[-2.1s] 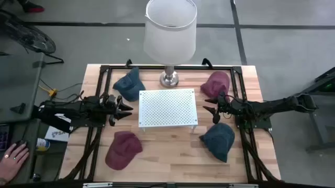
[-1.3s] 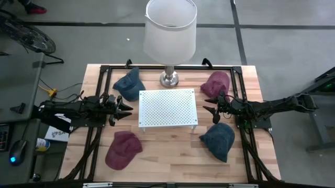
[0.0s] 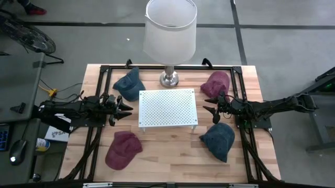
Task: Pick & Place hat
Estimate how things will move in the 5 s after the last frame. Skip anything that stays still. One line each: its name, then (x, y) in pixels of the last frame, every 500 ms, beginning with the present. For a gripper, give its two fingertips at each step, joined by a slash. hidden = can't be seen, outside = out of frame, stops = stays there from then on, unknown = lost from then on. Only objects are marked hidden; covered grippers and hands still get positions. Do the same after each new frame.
robot's right gripper: (203, 106)/(204, 101) (203, 106)/(204, 101) (203, 106)/(204, 101) (203, 106)/(204, 101) (202, 104)/(204, 99) (203, 96)/(204, 91) (206, 89)/(209, 86) (208, 87)/(212, 85) (219, 84)/(225, 83) (215, 88)/(224, 89) (213, 89)/(221, 92)

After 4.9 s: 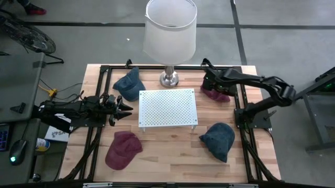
robot's right gripper: (212, 89)/(221, 92) (213, 87)/(221, 91) (212, 88)/(220, 91) (212, 91)/(218, 93) (213, 92)/(215, 92) (215, 93)/(215, 93) (219, 92)/(219, 92) (222, 90)/(222, 90) (224, 89)/(224, 89) (223, 87)/(223, 87) (218, 87)/(218, 87)

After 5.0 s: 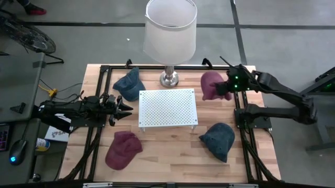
maroon cap: (215, 86) (204, 89) (194, 93) (186, 98) (185, 102) (183, 106) stops
robot's right gripper: (218, 87)/(218, 87) (206, 91)/(206, 91) (193, 95)/(193, 95) (189, 98)/(189, 98) (189, 104)/(189, 104) (186, 107)/(186, 107) (186, 108)/(186, 108) (185, 110)/(185, 110) stops

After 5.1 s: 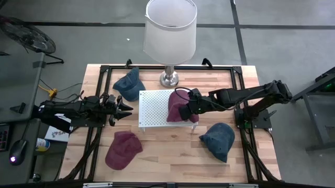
robot's right gripper: (182, 109)/(184, 109) (182, 110)/(184, 109) (180, 112)/(185, 109) (182, 111)/(186, 109) (189, 109)/(194, 106) (196, 108)/(201, 106) (209, 109)/(214, 106) (223, 114)/(229, 111) (223, 127)/(230, 126) (219, 145)/(227, 144) (219, 149)/(221, 143)

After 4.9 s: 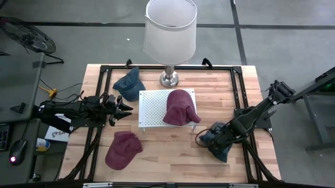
robot's right gripper: (219, 147)/(223, 142) (218, 145)/(215, 138) (222, 146)/(217, 140) (222, 145)/(217, 139) (220, 145)/(216, 139) (220, 145)/(215, 139) (219, 143)/(216, 138) (218, 141)/(217, 139) (218, 142)/(218, 142) (219, 142)/(219, 142) (218, 147)/(218, 147)

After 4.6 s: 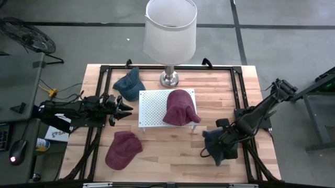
blue cap: (219, 145) (212, 145) (207, 144) (205, 142) (200, 136) (191, 123) (185, 114) (182, 112) (188, 128) (194, 136) (196, 135)
robot's left gripper: (133, 110)/(132, 114) (133, 110)/(132, 114) (133, 110)/(132, 114) (133, 110)/(132, 114) (133, 109)/(132, 114) (133, 110)/(132, 114) (133, 109)/(132, 113) (129, 104)/(128, 108) (133, 97)/(132, 101) (158, 108)/(156, 114) (182, 119)/(179, 125)
robot's right gripper: (220, 143)/(220, 143) (216, 146)/(216, 146) (207, 139)/(207, 139) (207, 137)/(207, 137) (202, 130)/(202, 130) (193, 119)/(193, 119) (187, 111)/(187, 111) (186, 107)/(186, 107) (192, 123)/(192, 123) (196, 132)/(196, 132) (199, 132)/(199, 132)

